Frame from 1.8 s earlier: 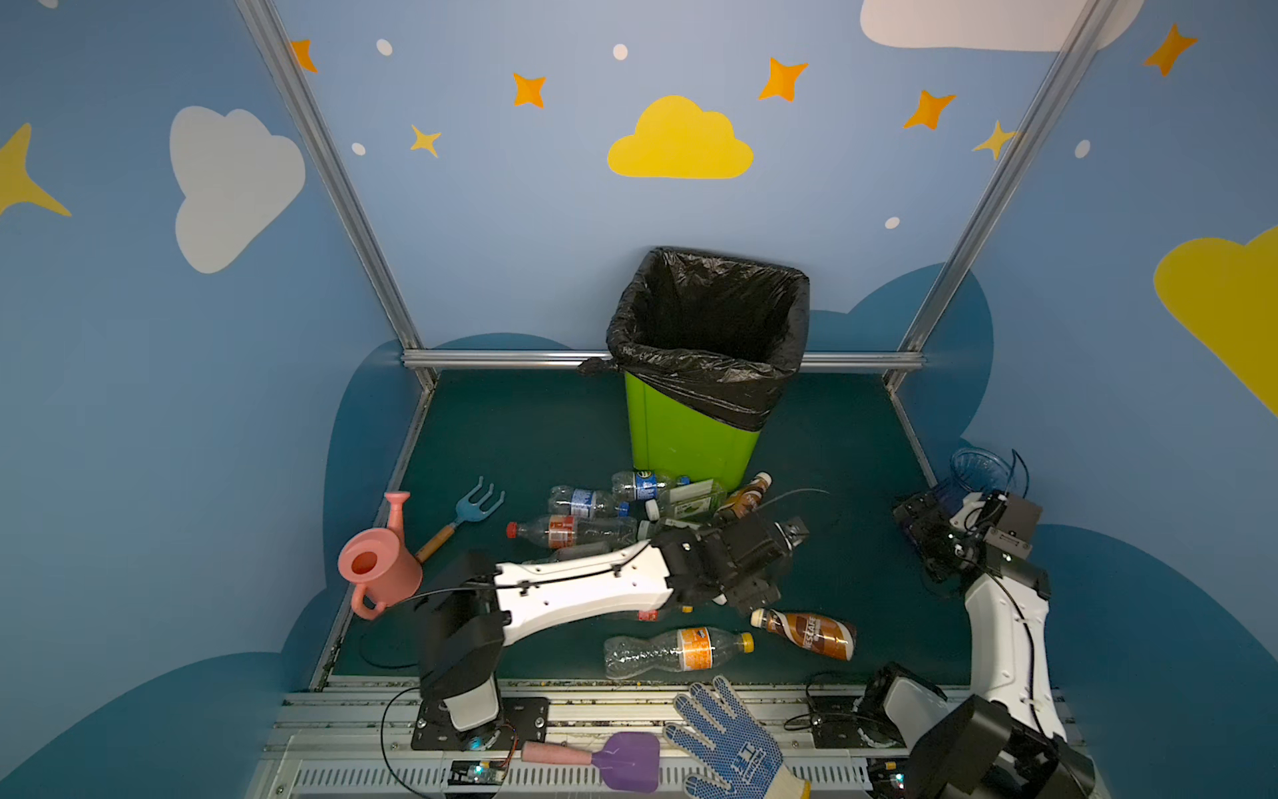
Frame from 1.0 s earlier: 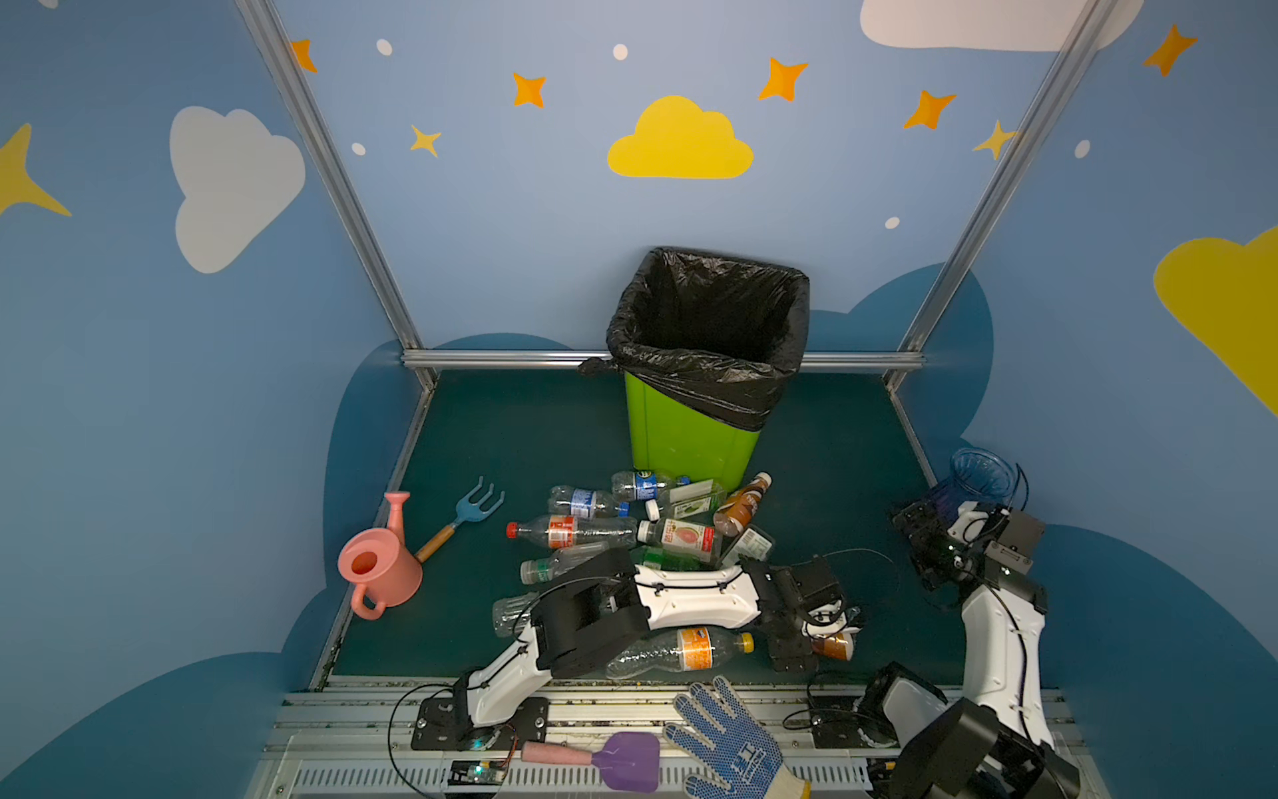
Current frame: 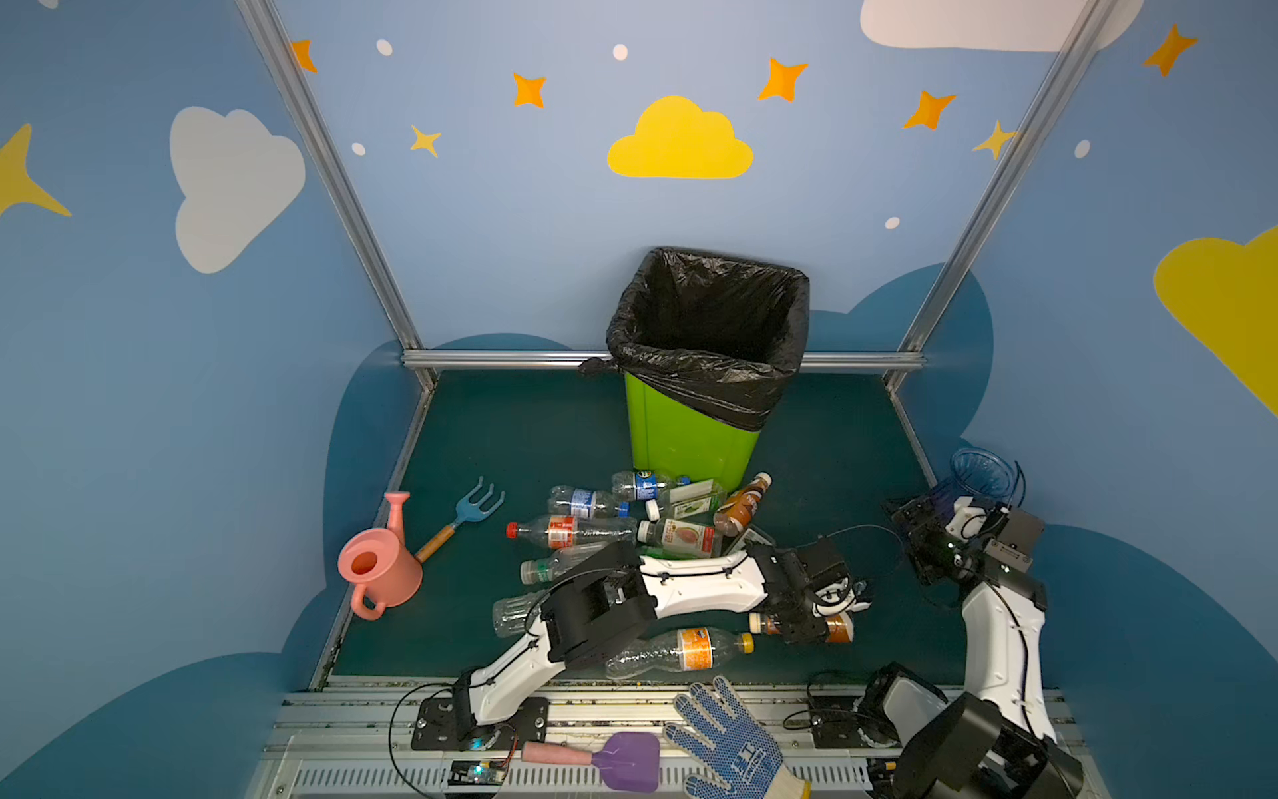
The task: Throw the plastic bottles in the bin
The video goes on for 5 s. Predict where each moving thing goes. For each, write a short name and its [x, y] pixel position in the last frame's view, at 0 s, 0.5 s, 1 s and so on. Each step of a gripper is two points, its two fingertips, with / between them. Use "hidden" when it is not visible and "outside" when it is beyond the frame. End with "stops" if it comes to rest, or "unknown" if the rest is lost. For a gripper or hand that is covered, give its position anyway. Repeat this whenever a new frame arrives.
brown coffee bottle: [805, 627] [774, 481] [699, 289] [615, 132] hidden hidden hidden hidden hidden hidden hidden
clear bottle with white label: [741, 563] [741, 563] [741, 563] [741, 563] [741, 563] [741, 563] [741, 563] [742, 568] [743, 573] [755, 579] [875, 445]
left gripper: [801, 643]/[805, 611] [776, 505]/[756, 476] [719, 318]/[672, 299] [692, 215]/[637, 207] [707, 313]/[672, 310] [611, 366]/[581, 382] [554, 444]/[542, 470] [543, 463]/[537, 490] [537, 469]/[535, 499] [531, 471]/[533, 501] [530, 485]/[534, 511]
right gripper: [885, 501]/[891, 523] [867, 479]/[877, 502] [849, 462]/[865, 485] [842, 458]/[861, 479] [833, 465]/[853, 489] [794, 487]/[819, 517] [747, 512]/[776, 550] [735, 523]/[768, 554] [731, 535]/[767, 555] [745, 541]/[779, 557] [868, 415]/[903, 443]

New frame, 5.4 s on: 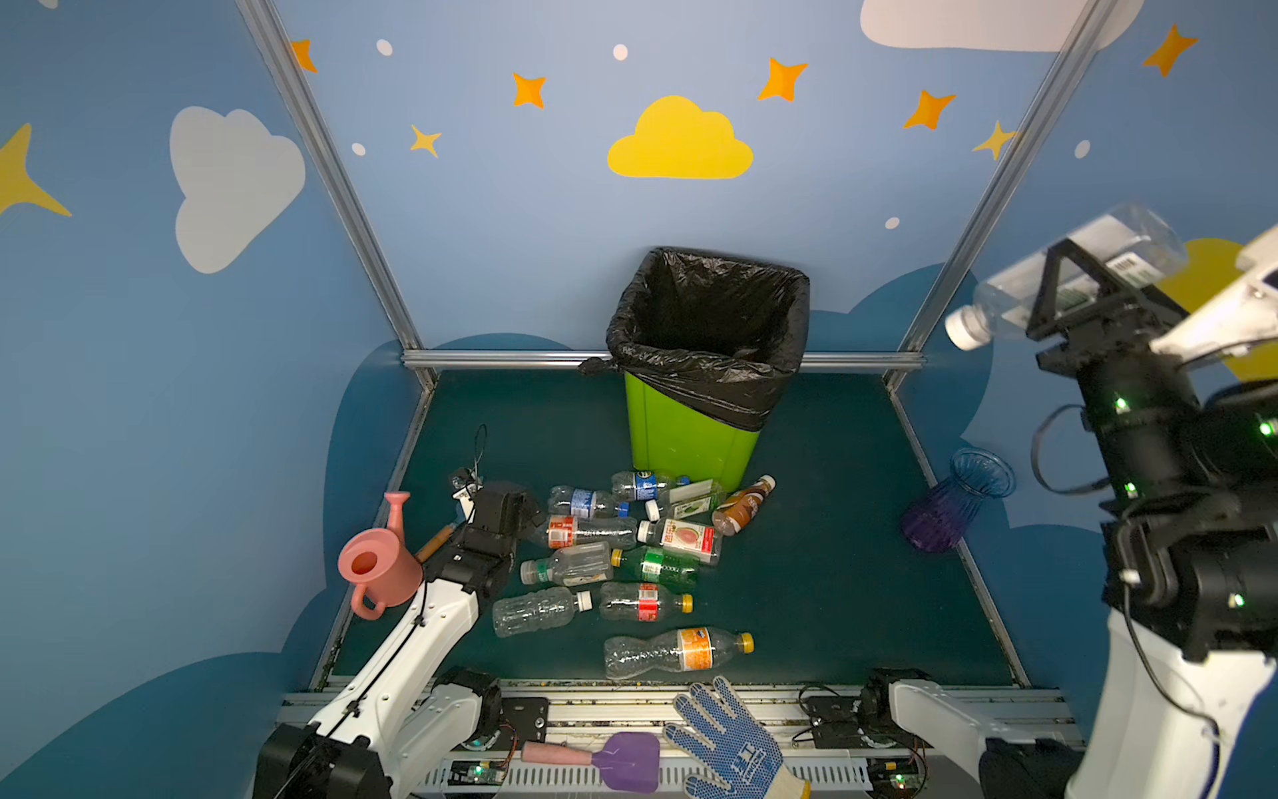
clear bottle with white label: [1068, 276] [747, 250] hidden hidden hidden hidden hidden hidden hidden hidden hidden
large clear bottle with orange label: [675, 651] [675, 651] [675, 651] [675, 651] [675, 651] [674, 653] [674, 657] [675, 657] [681, 491] [1044, 240] [832, 288]
right gripper: [1056, 248]/[1110, 272] [841, 245]/[880, 256] [898, 344]/[947, 360] [760, 511]/[779, 527] [693, 635]/[710, 610] [685, 678]/[686, 632] [679, 683]/[682, 638] [681, 681]/[683, 641] [709, 531]/[719, 489] [937, 276]/[1032, 278] [950, 248]/[1054, 234]

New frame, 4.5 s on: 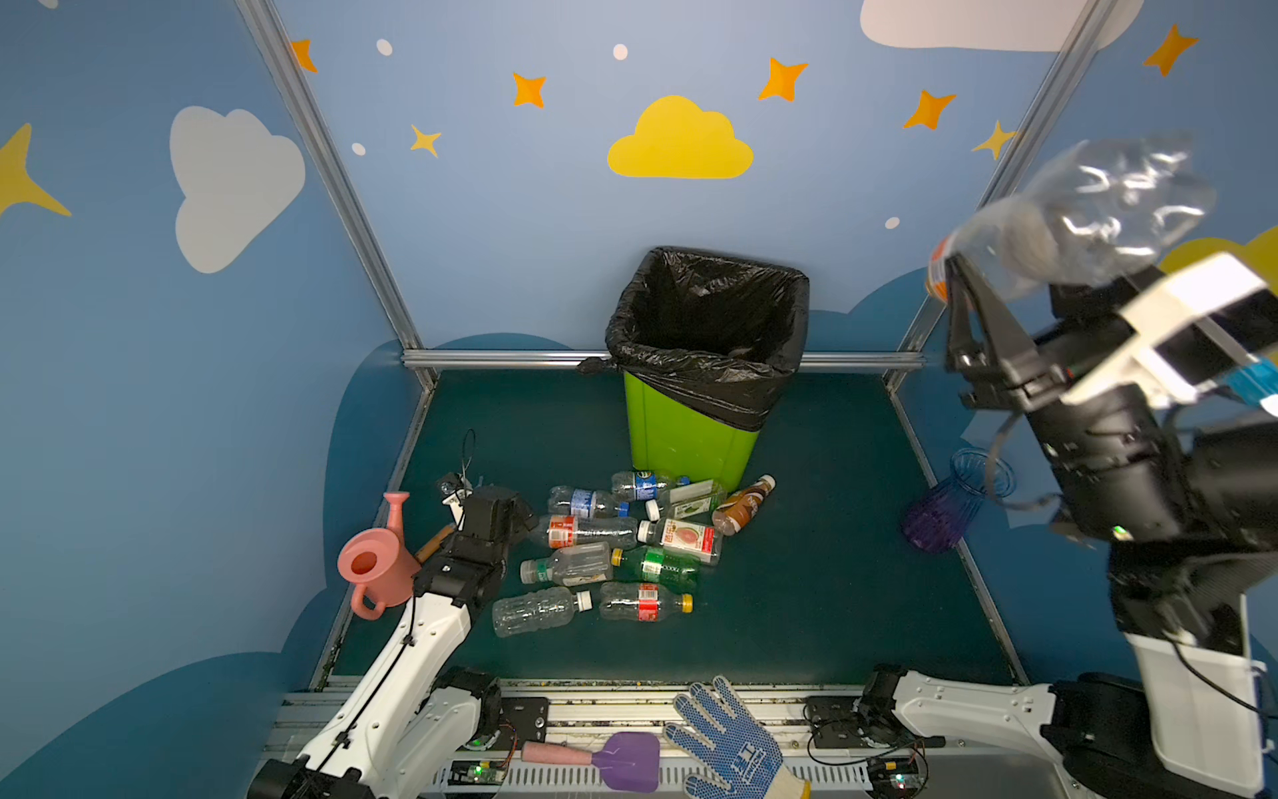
large clear bottle with orange label: [1068, 224] [816, 293] [695, 332] [725, 338] stops
brown coffee bottle: [741, 505] [741, 505] [741, 505] [741, 505] [741, 505] [745, 503] [755, 499] [859, 397] [869, 295] [709, 317] [697, 332]
left gripper: [533, 507]/[531, 531] [537, 503]/[535, 527] [544, 501]/[541, 526] [553, 499]/[549, 527] [555, 500]/[551, 528] [552, 504]/[548, 532] [550, 505]/[546, 533] [545, 507]/[541, 534] [543, 508]/[539, 535] [547, 505]/[543, 533] [565, 513]/[560, 525]
right gripper: [952, 260]/[1052, 264] [950, 247]/[1054, 232] [903, 313]/[983, 305] [805, 469]/[829, 497] [755, 482]/[782, 520] [745, 488]/[768, 520] [746, 491]/[769, 516] [834, 408]/[871, 423] [851, 308]/[887, 323] [787, 302]/[815, 320] [915, 343]/[972, 351]

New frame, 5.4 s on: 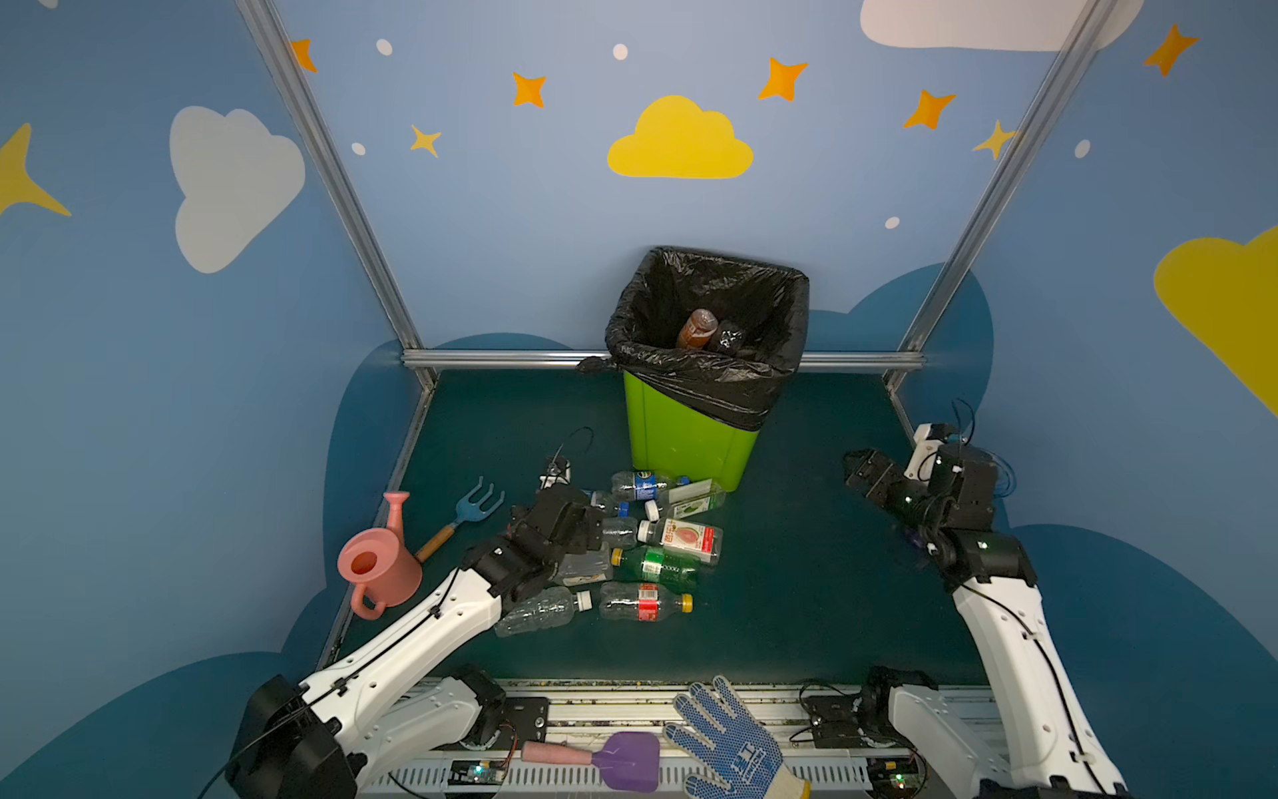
red-label bottle with yellow cap: [643, 601] [643, 601] [643, 603] [643, 596] [634, 530] [495, 386] [725, 242] hidden hidden hidden hidden
left gripper: [601, 539]/[595, 509] [652, 616]/[660, 579] [654, 644]/[654, 594] [650, 635]/[644, 586] [644, 562]/[619, 527] [543, 396]/[455, 376] [750, 248]/[697, 247] [647, 210]/[556, 189] [616, 393]/[590, 409] [547, 450]/[538, 481] [519, 497]/[515, 525]
right gripper: [845, 457]/[857, 481] [854, 471]/[866, 493] [853, 468]/[865, 492] [857, 470]/[869, 493] [858, 471]/[869, 493] [857, 465]/[869, 489] [859, 461]/[871, 485] [858, 458]/[875, 481] [793, 492]/[821, 531] [739, 505]/[768, 544] [686, 520]/[712, 540]

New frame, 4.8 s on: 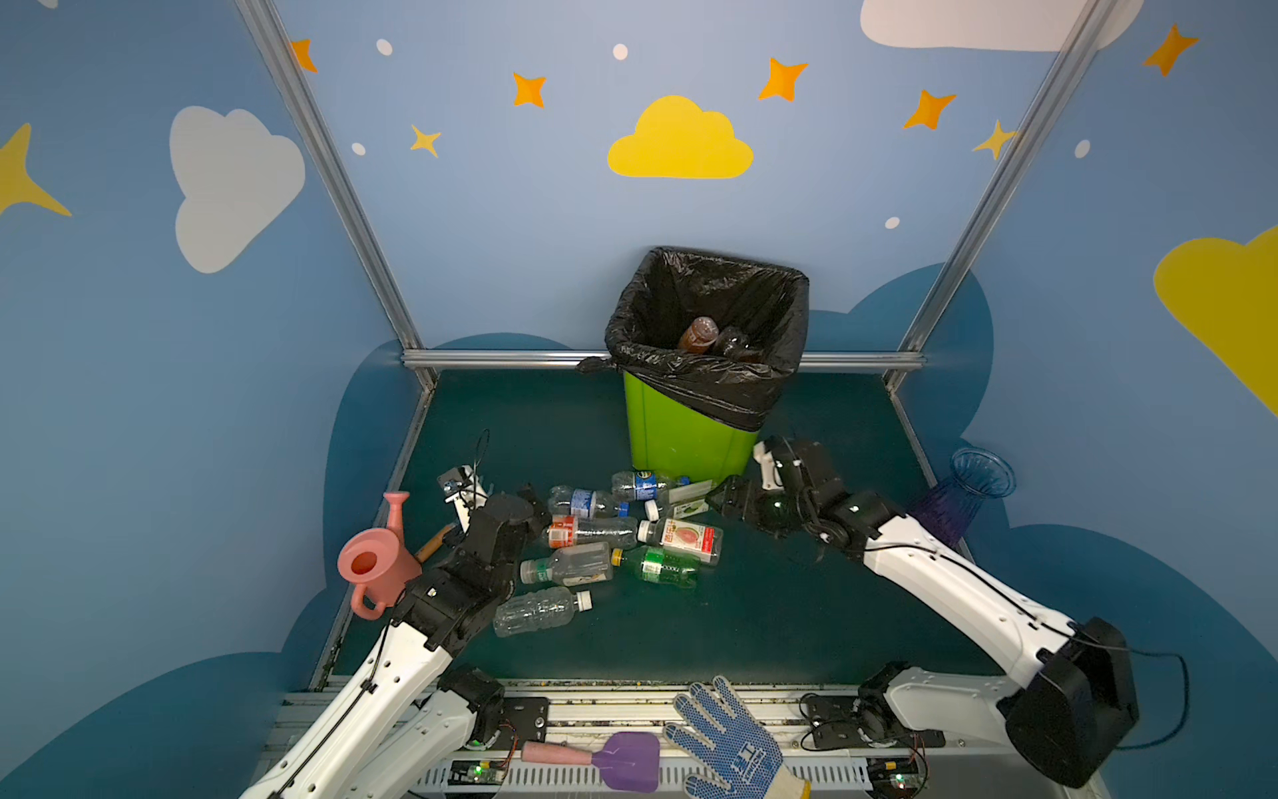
green bottle with yellow cap: [659, 567] [659, 567] [659, 572] [660, 574] [702, 496] [809, 310] [776, 272] [681, 342] stops
left gripper: [531, 487]/[529, 517] [501, 511]/[493, 535] [502, 516]/[493, 540] [504, 520]/[494, 544] [511, 521]/[502, 545] [521, 520]/[514, 545] [522, 518]/[516, 543] [538, 517]/[532, 541] [602, 535]/[602, 524] [664, 558]/[663, 518] [702, 573]/[695, 525]
right gripper: [709, 491]/[735, 517] [651, 563]/[679, 573] [647, 587]/[673, 568] [646, 594]/[671, 564] [685, 513]/[721, 497] [780, 334]/[833, 329] [781, 282]/[823, 290] [812, 342]/[827, 370] [869, 411]/[877, 440] [866, 465]/[875, 489] [863, 479]/[873, 503]

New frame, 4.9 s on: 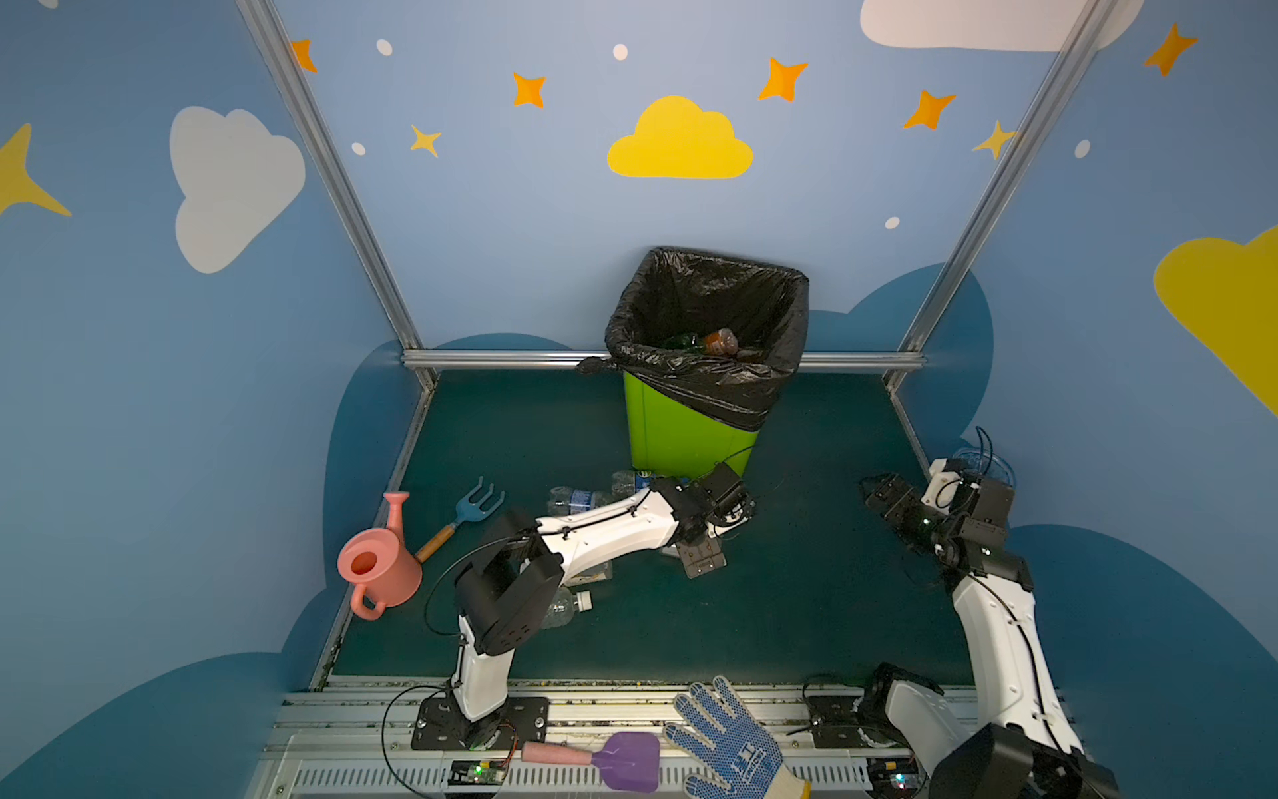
square bottle with red and white label: [683, 539] [682, 541] [682, 547] [685, 553] [698, 541] [673, 422] [677, 302] [753, 334] [751, 346] stops
left gripper: [703, 573]/[695, 525] [701, 572]/[695, 526] [704, 568]/[697, 528] [707, 568]/[699, 532] [716, 555]/[706, 520] [700, 438]/[663, 408] [706, 324]/[652, 297] [725, 254]/[659, 224] [652, 301]/[599, 298] [605, 408]/[582, 424] [566, 476]/[556, 501]
right gripper: [863, 479]/[873, 503] [863, 479]/[873, 503] [865, 479]/[875, 503] [865, 479]/[875, 503] [864, 479]/[874, 503] [860, 473]/[871, 497] [856, 463]/[869, 487] [855, 458]/[869, 482] [816, 471]/[839, 501] [765, 479]/[791, 513] [717, 481]/[741, 515]

